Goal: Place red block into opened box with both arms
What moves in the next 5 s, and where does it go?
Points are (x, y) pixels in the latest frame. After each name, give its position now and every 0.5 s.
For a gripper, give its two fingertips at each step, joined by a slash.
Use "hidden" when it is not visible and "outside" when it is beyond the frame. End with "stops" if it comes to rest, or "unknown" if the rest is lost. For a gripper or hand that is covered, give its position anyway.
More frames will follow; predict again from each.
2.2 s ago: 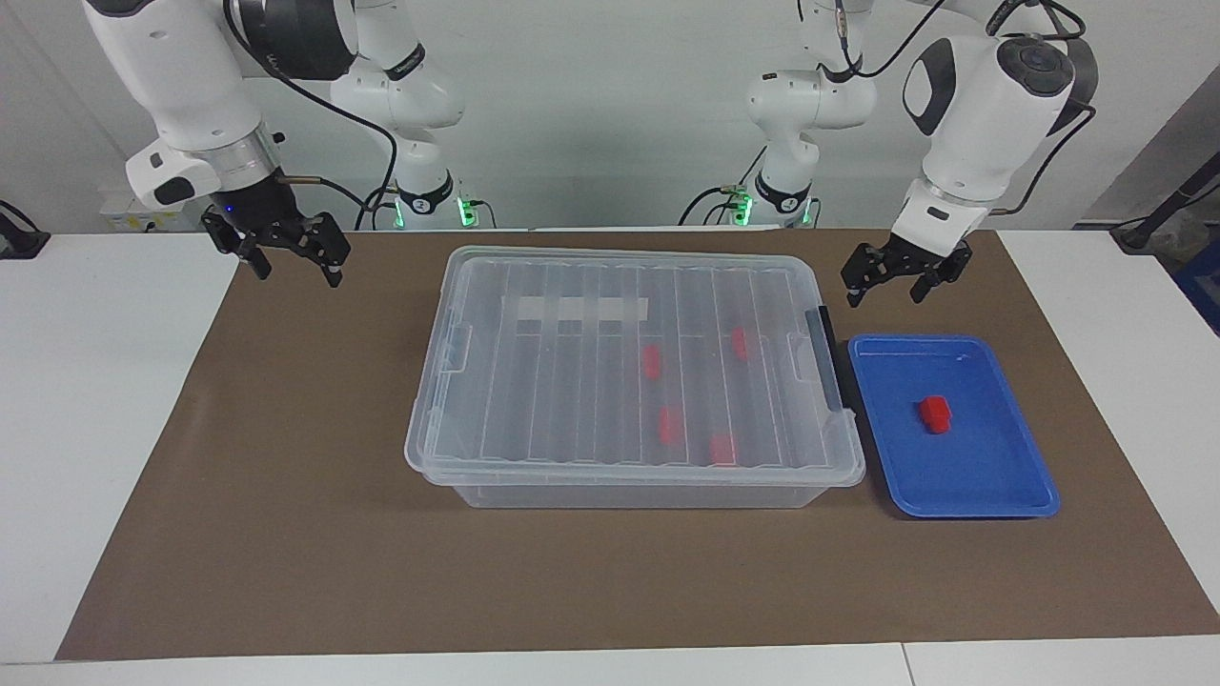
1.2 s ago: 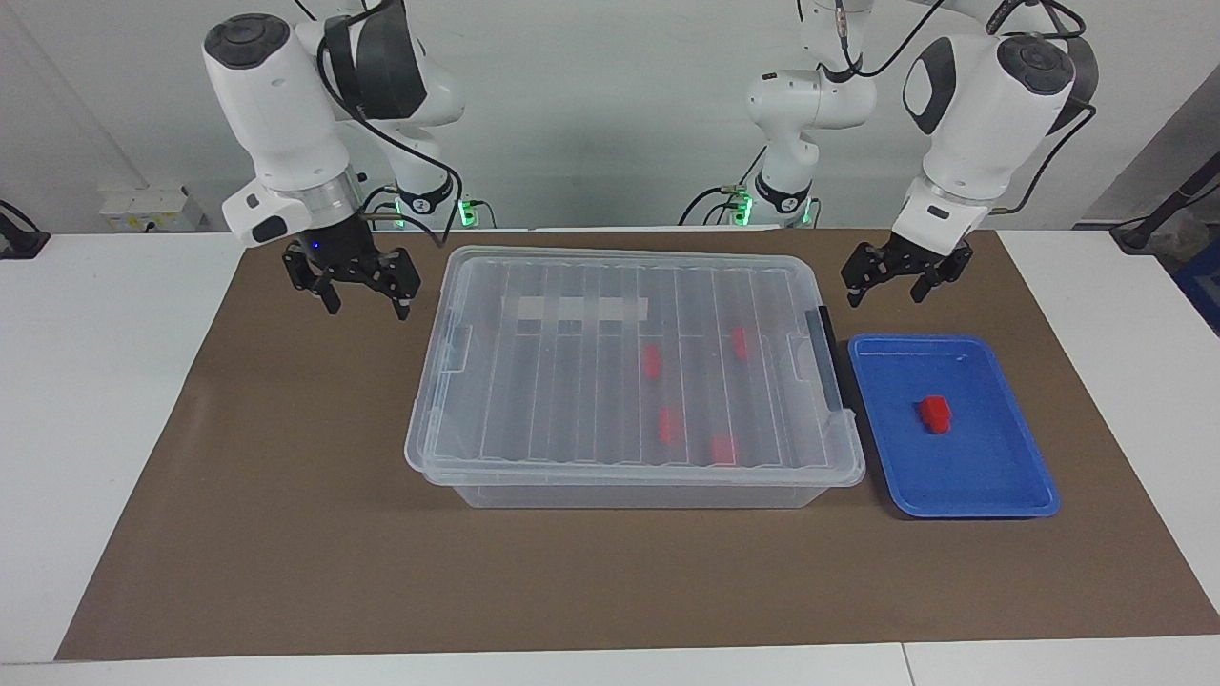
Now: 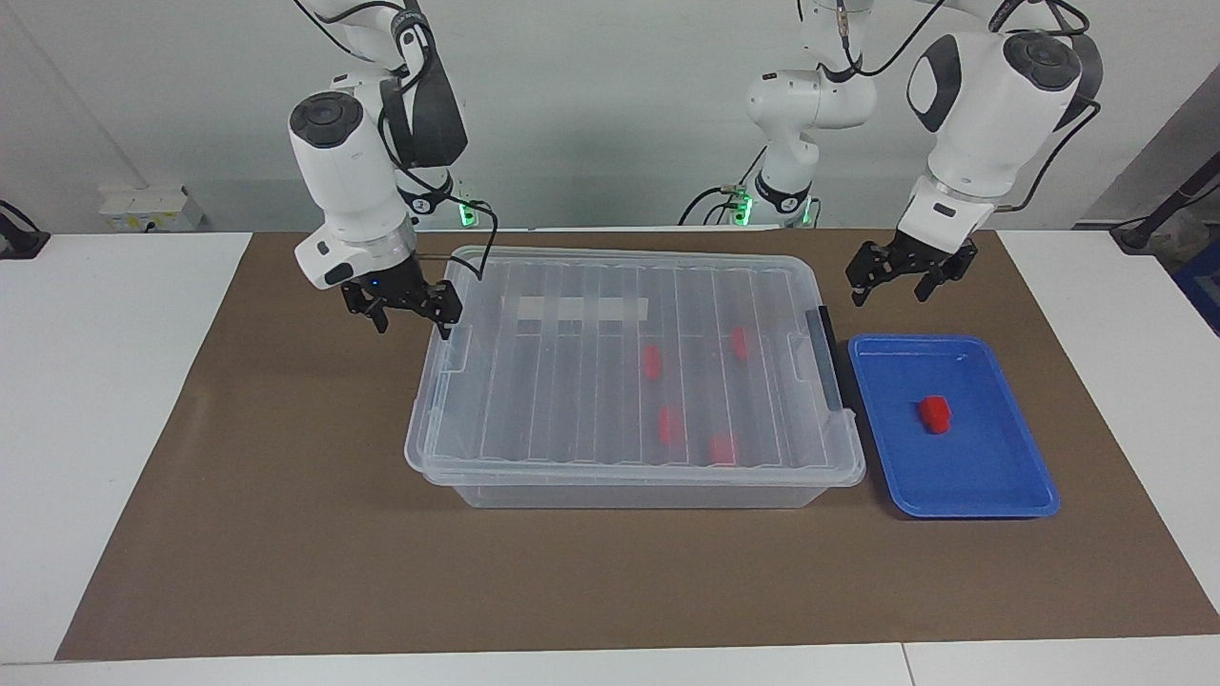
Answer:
clear plastic box lid: (633, 356) (629, 356) (628, 356) (623, 356) (602, 356) (540, 354) (497, 353) (484, 353) stops
robot's left gripper: (864, 301)/(922, 295) (864, 301)/(922, 295) (864, 301)/(922, 295) (868, 301)/(926, 295) (881, 301)/(937, 294) (921, 313)/(979, 308) (914, 369)/(971, 370) (925, 395)/(979, 396) (919, 413)/(970, 414) (920, 415)/(967, 415) (927, 418)/(946, 418)
robot's right gripper: (386, 326)/(443, 332) (377, 326)/(434, 331) (376, 332)/(433, 337) (379, 331)/(436, 335) (368, 333)/(425, 335) (294, 336)/(353, 334) (258, 335)/(318, 329) (244, 333)/(305, 328) (234, 331)/(295, 327) (242, 307)/(306, 308) (274, 264)/(340, 272)

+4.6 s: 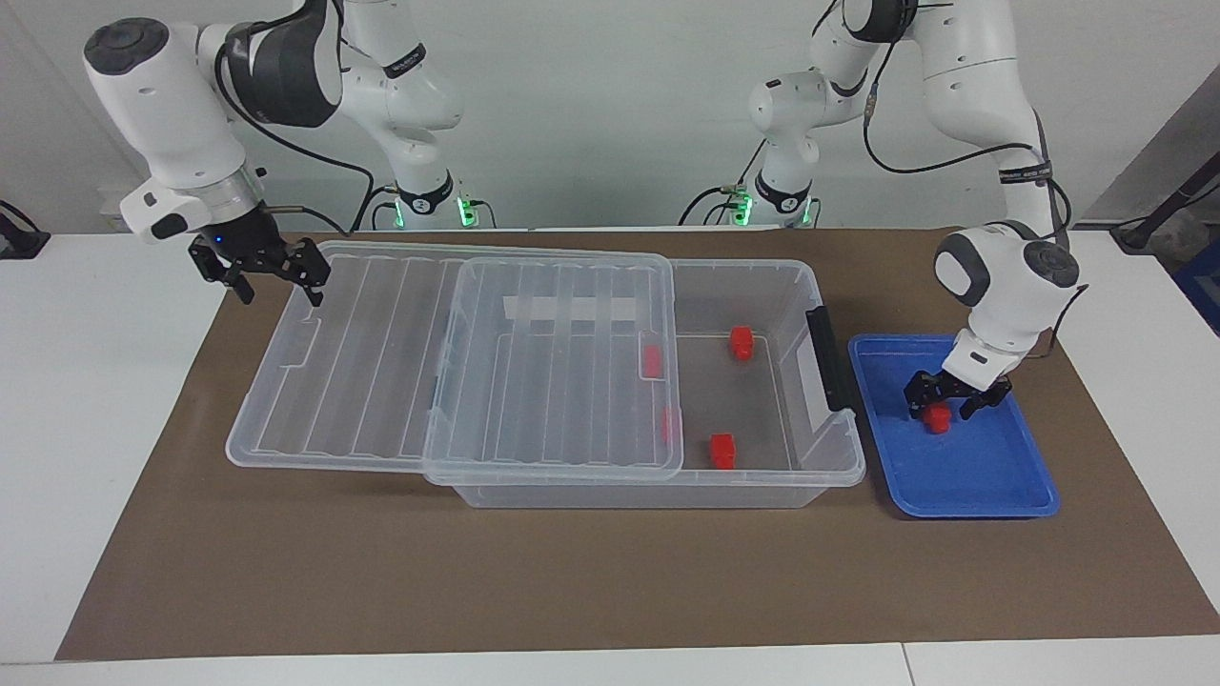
red block: (934, 414) (940, 411) (946, 406) (947, 373) (838, 360) (758, 364) (739, 377) (733, 389) (730, 398) stops
robot's left gripper: (918, 415)/(965, 415) (927, 418)/(946, 418) (936, 403)/(955, 403) (908, 366)/(925, 361) (801, 360)/(817, 353) (729, 368)/(746, 363) (733, 379)/(750, 375) (718, 402)/(736, 398) (718, 404)/(735, 400) (717, 405)/(736, 401) (715, 410)/(752, 400)
robot's right gripper: (249, 301)/(313, 303) (273, 259)/(339, 266) (263, 258)/(332, 265) (275, 246)/(343, 253) (291, 245)/(360, 254) (284, 245)/(352, 255) (279, 245)/(347, 255) (265, 244)/(333, 254) (265, 243)/(333, 252) (263, 237)/(331, 247) (259, 233)/(328, 243)

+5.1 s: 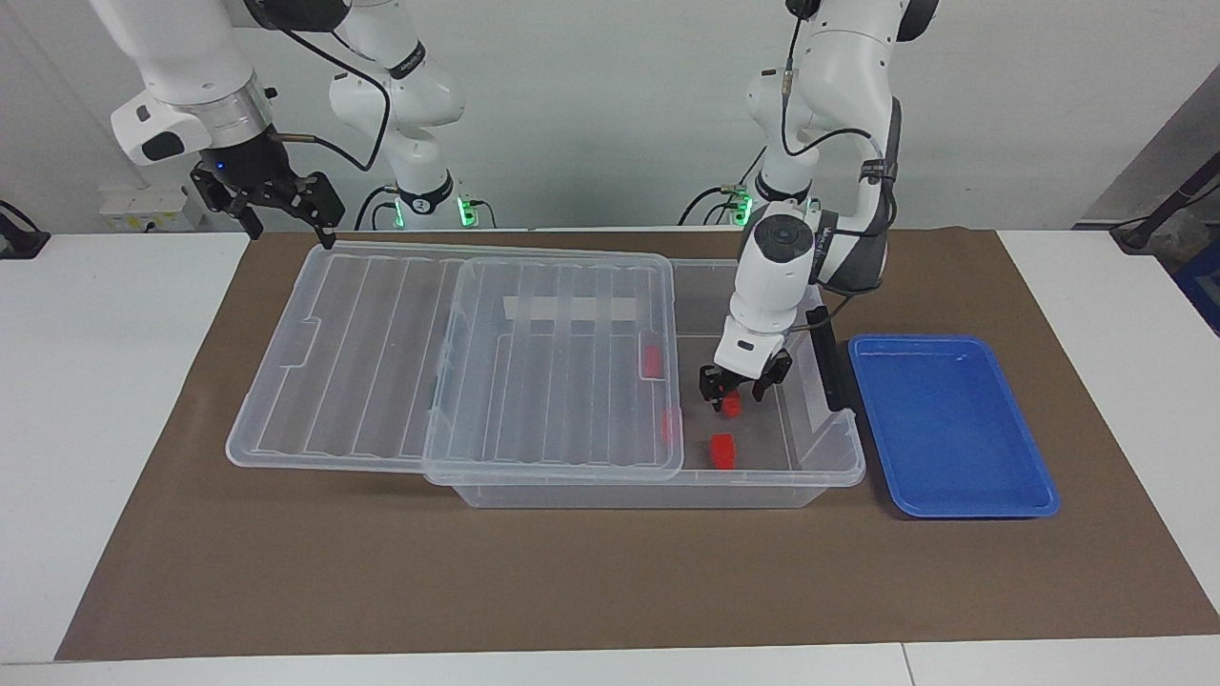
clear plastic box lid: (475, 353) (475, 353) (475, 353) (475, 353) (475, 353) (480, 353) (511, 353) (588, 354) (629, 356) stops
robot's left gripper: (720, 407)/(757, 398) (760, 367)/(798, 354) (904, 279)/(951, 270) (928, 256)/(988, 250) (909, 260)/(969, 255) (892, 261)/(953, 258) (891, 261)/(953, 258) (890, 261)/(952, 258) stops
robot's right gripper: (259, 234)/(327, 243) (264, 243)/(318, 252) (256, 293)/(257, 293) (243, 333)/(243, 333) (242, 340)/(242, 340) (266, 343)/(267, 343) (317, 348)/(317, 348) (387, 345)/(387, 345) (422, 344)/(423, 344) (423, 344)/(424, 344) (352, 336)/(367, 337)

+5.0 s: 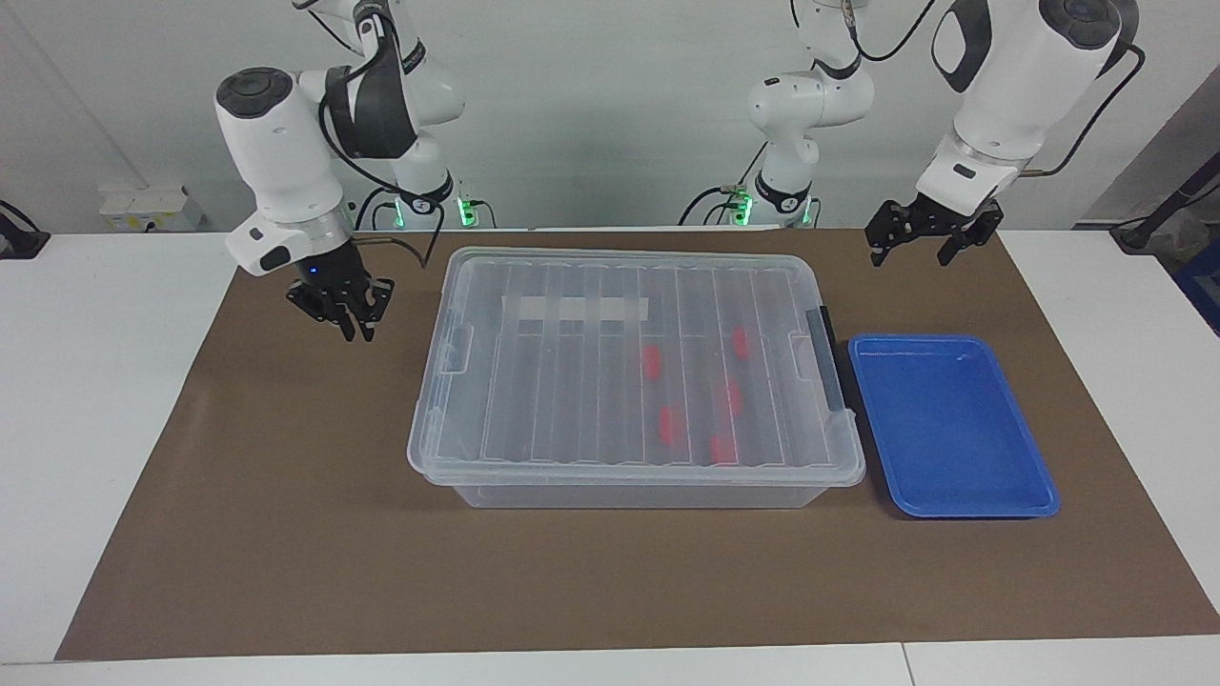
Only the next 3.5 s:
robot's right gripper: (348, 336)/(365, 336) (251, 292)/(318, 299) (207, 271)/(272, 279) (233, 251)/(303, 259) (248, 253)/(316, 263) (243, 252)/(310, 263) (257, 250)/(325, 259) (275, 250)/(342, 255)

